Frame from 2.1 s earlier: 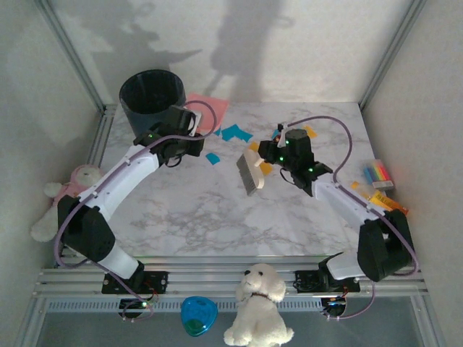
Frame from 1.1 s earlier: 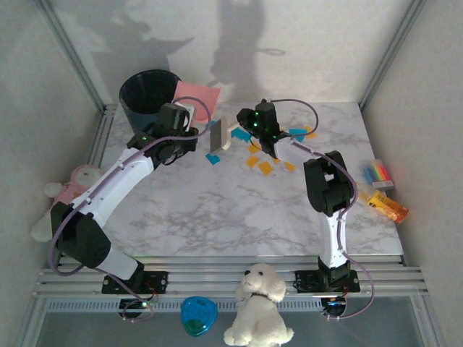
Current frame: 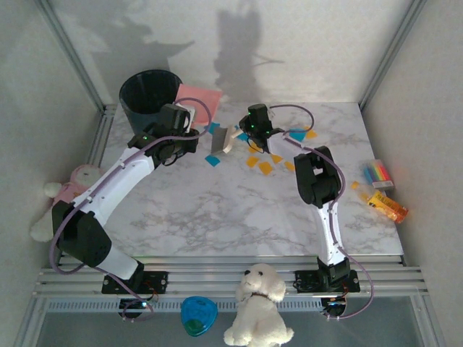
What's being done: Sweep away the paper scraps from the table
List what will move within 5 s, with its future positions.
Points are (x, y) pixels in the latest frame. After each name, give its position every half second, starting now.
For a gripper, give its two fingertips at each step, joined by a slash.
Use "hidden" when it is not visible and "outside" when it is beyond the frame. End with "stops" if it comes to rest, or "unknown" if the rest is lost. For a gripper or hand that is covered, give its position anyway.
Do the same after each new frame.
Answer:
pink dustpan: (197, 108) (197, 108) (197, 108) (198, 109) (198, 110) (200, 113) (206, 125) (197, 143) (201, 159) (214, 172) (229, 185)
beige hand brush: (226, 139) (232, 137) (238, 135) (234, 136) (241, 148) (252, 160) (266, 168) (247, 167) (240, 180) (255, 178) (272, 175)
small blue paper scrap: (213, 160) (218, 165) (225, 170) (225, 171) (228, 176) (230, 181) (230, 181) (230, 181) (229, 186) (242, 184) (255, 182)
blue paper scrap: (215, 129) (220, 133) (225, 137) (225, 138) (229, 146) (237, 154) (254, 160) stops
large blue paper scrap: (238, 134) (242, 136) (246, 139) stops
orange paper scrap: (252, 161) (252, 161) (252, 161) (252, 161) (253, 161) (253, 161) hidden (263, 170) stops
orange paper scrap: (265, 168) (265, 168) (265, 168) (265, 168) (265, 168) (266, 168) (275, 168) stops
robot's left gripper: (187, 134)/(193, 135) (188, 135)/(194, 136) (188, 135)/(194, 136) (187, 135)/(193, 136) (187, 135)/(193, 137) (188, 137)/(194, 138) (194, 147)/(199, 149) (180, 167)/(186, 169) (182, 177)/(187, 180) (197, 190)/(202, 193) (207, 198)/(211, 203)
robot's right gripper: (245, 122)/(248, 126) (255, 128)/(259, 132) (255, 115)/(260, 118) (247, 114)/(251, 117) (248, 126)/(252, 129) (263, 138)/(268, 141) (275, 141)/(280, 143) (253, 140)/(257, 141) (244, 155)/(249, 155) (265, 154)/(271, 155) (275, 147)/(281, 148)

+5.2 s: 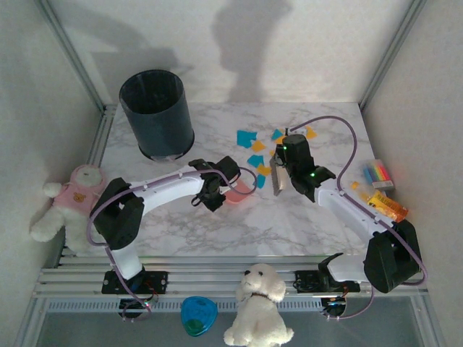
pink dustpan: (234, 190) (238, 190) (242, 192) (243, 196) stops
beige hand brush: (279, 173) (283, 172) (286, 170) (283, 170) (277, 174) (270, 181) (270, 181) (277, 179) (273, 181) (271, 184) (276, 176)
orange paper scrap: (263, 170) (263, 170) (263, 170) (262, 170) (257, 174) (249, 183) stops
orange paper scrap: (276, 168) (275, 169) (275, 169) (273, 171) (266, 177) (255, 187) (253, 190) stops
orange paper scrap: (276, 155) hidden hidden hidden hidden hidden hidden (260, 173) (258, 176) (250, 183) (252, 183)
robot's left gripper: (210, 199)/(213, 203) (215, 198)/(219, 202) (217, 201)/(221, 205) (219, 206)/(223, 210) stops
robot's right gripper: (282, 147)/(288, 147) (286, 144)/(292, 143) (279, 145)/(285, 144) (270, 149)/(276, 147) (263, 156)/(269, 154) (258, 164)/(263, 161) (258, 165)/(263, 162) (266, 158)/(272, 156) (260, 162)/(266, 160) (261, 164)/(266, 161) (267, 154)/(273, 152)

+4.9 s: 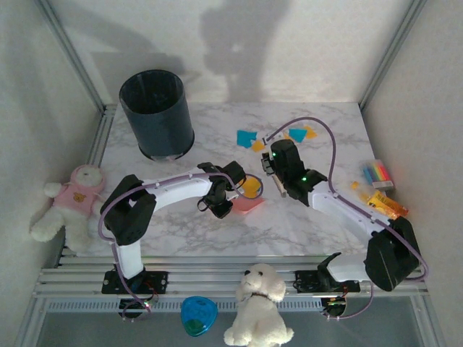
beige hand brush: (277, 176) (271, 181) (262, 188) (260, 190) (259, 191) (259, 192) (257, 178) (250, 165) (256, 171) (270, 181) (277, 182)
small blue paper scrap: (255, 182) (255, 182) (251, 185) (249, 187) (248, 189) (247, 191) (244, 192) (242, 192) (242, 192) (245, 195) (252, 201)
blue paper scrap: hidden hidden hidden hidden hidden hidden hidden (236, 172) (240, 176) (251, 183) (261, 187)
orange paper scrap: (247, 185) (247, 185) (243, 187) (241, 190) (240, 193) (238, 195) (235, 196) (234, 196) (234, 196) (236, 197) (243, 199)
orange paper scrap: (251, 191) (251, 191) (248, 194) (247, 195) (246, 196) (245, 197) (243, 199) (242, 200) (242, 200) (244, 201) (248, 205)
orange paper scrap: (252, 183) (252, 183) (247, 186) hidden hidden hidden hidden hidden hidden hidden (246, 194)
robot's left gripper: (218, 209)/(222, 213) (218, 209)/(222, 213) (218, 209)/(222, 213) (218, 208)/(222, 213) (217, 207)/(221, 211) (215, 207)/(219, 211) (211, 211)/(215, 215) (209, 213)/(214, 217) (209, 213)/(214, 217) (210, 212)/(214, 216) (216, 217)/(220, 222)
robot's right gripper: (268, 153)/(274, 151) (259, 160)/(264, 158) (253, 166)/(258, 164) (254, 167)/(259, 164) (252, 169)/(257, 167) (254, 168)/(259, 166) (260, 162)/(265, 160) (244, 142)/(249, 140) (249, 145)/(254, 143) (270, 160)/(275, 158) (274, 157)/(280, 156)

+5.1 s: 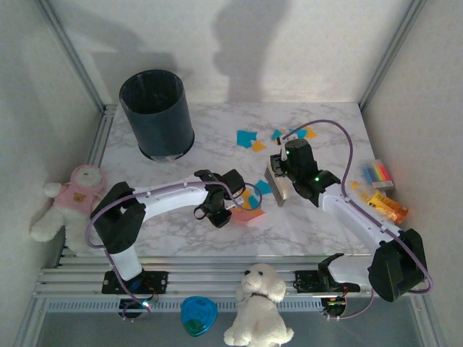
pink dustpan: (243, 206) (246, 205) (247, 204) (247, 203) (247, 203) (247, 203) (247, 203) (247, 202) (248, 200) stops
beige hand brush: (278, 182) (287, 181) (281, 181) (271, 183) (267, 186) (265, 190) (264, 191) (271, 186) (282, 178) (290, 171) (297, 164)
blue paper scrap: (263, 188) (265, 188) (265, 188) (259, 189) (256, 191) stops
robot's left gripper: (217, 218)/(221, 222) (220, 216)/(224, 220) (220, 214)/(224, 219) (221, 214)/(224, 218) (221, 214)/(224, 218) (221, 213)/(224, 218) (221, 213)/(224, 218) (222, 212)/(225, 217) (223, 210)/(226, 215) stops
robot's right gripper: (275, 157)/(281, 156) (283, 158)/(289, 156) (270, 161)/(275, 158) (261, 166)/(266, 163) (258, 169)/(263, 166) (263, 165)/(269, 163) (261, 166)/(266, 164) (261, 166)/(266, 164) (288, 154)/(294, 153) (309, 145)/(315, 145) (295, 138)/(301, 136)

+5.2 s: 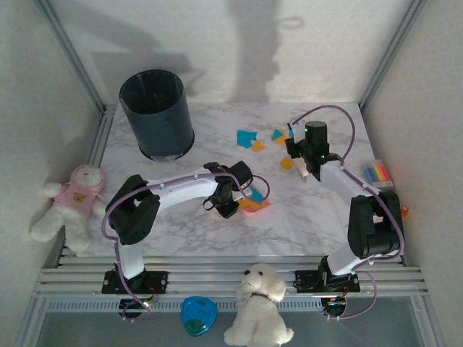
pink dustpan: (250, 198) (250, 198) (250, 197) (250, 194) (250, 191) (246, 178) (237, 151) (227, 124) (211, 104) (193, 87) (176, 72)
beige hand brush: (300, 161) (285, 170) (275, 182) (281, 182) (288, 181) (292, 181) (293, 183) (295, 184) (295, 185) stops
small blue paper scrap: (257, 197) (257, 197) (256, 195) (256, 193) (257, 192) (253, 178) (244, 150) (235, 122) (216, 104) (194, 91) (173, 79)
blue paper scrap: (254, 192) (254, 192) (253, 190) (252, 190) (252, 190) (246, 176) (233, 148) (221, 120) hidden hidden hidden
orange paper scrap: (245, 202) (245, 202) (245, 200) (245, 198) (245, 196) (241, 183) (232, 156) (224, 130) (208, 108) (190, 87) (174, 69)
orange paper scrap: (254, 203) (254, 203) (254, 201) (254, 200) (255, 198) (251, 184) (243, 157) (234, 129) (216, 108) (195, 90) (176, 74)
orange paper scrap: (287, 163) (272, 170) (260, 184) (258, 184) (257, 182) (251, 168) (241, 139) (230, 110) (213, 92) (193, 77) (175, 66)
robot's left gripper: (225, 208)/(228, 212) (224, 208)/(228, 212) (224, 206)/(228, 210) (225, 205)/(228, 210) (227, 203)/(230, 207) (230, 196)/(234, 199) (227, 176)/(232, 180) (216, 150)/(221, 153) (197, 128)/(202, 129) (186, 111)/(190, 110) (183, 102)/(185, 99)
robot's right gripper: (289, 140)/(294, 138) (274, 153)/(278, 150) (264, 166)/(269, 162) (263, 165)/(268, 161) (280, 159)/(286, 157) (297, 160)/(303, 160) (296, 161)/(302, 160) (295, 162)/(301, 161) (293, 163)/(299, 163) stops

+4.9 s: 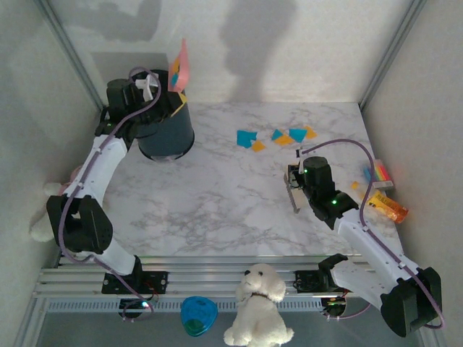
pink dustpan: (177, 72) (170, 70) (165, 71) (159, 72) (160, 70) (176, 78) (201, 94) (208, 112) (208, 127) (210, 128) (212, 128)
beige hand brush: (295, 188) (295, 188) (295, 189) (295, 189) (295, 189) (293, 184) (290, 176) (275, 156) (258, 134) (260, 139) (263, 145)
large blue paper scrap: (246, 138) (246, 138) (246, 138) (246, 138) (246, 138) (246, 138) (246, 138) (246, 138) (247, 139) (250, 144) (252, 149)
orange paper scrap: (176, 65) (166, 73) (162, 79) hidden hidden hidden hidden hidden hidden hidden hidden
orange paper scrap: (258, 146) (258, 146) (258, 146) (258, 146) (258, 146) (258, 146) (258, 146) (258, 146) (258, 147) (263, 152) (268, 156)
robot's left gripper: (183, 102)/(185, 99) (179, 99)/(180, 95) (178, 96)/(177, 91) (175, 94)/(172, 89) (176, 94)/(174, 90) (183, 93)/(185, 89) (199, 116)/(205, 115) (200, 148)/(206, 149) (196, 149)/(201, 151) stops
robot's right gripper: (293, 166)/(299, 165) (293, 166)/(299, 165) (293, 166)/(299, 166) (293, 166)/(299, 166) (293, 167)/(299, 166) (294, 164)/(300, 164) (298, 158)/(304, 158) (286, 132)/(291, 133) (267, 109)/(271, 111) (267, 113)/(270, 116) (280, 127)/(284, 130)

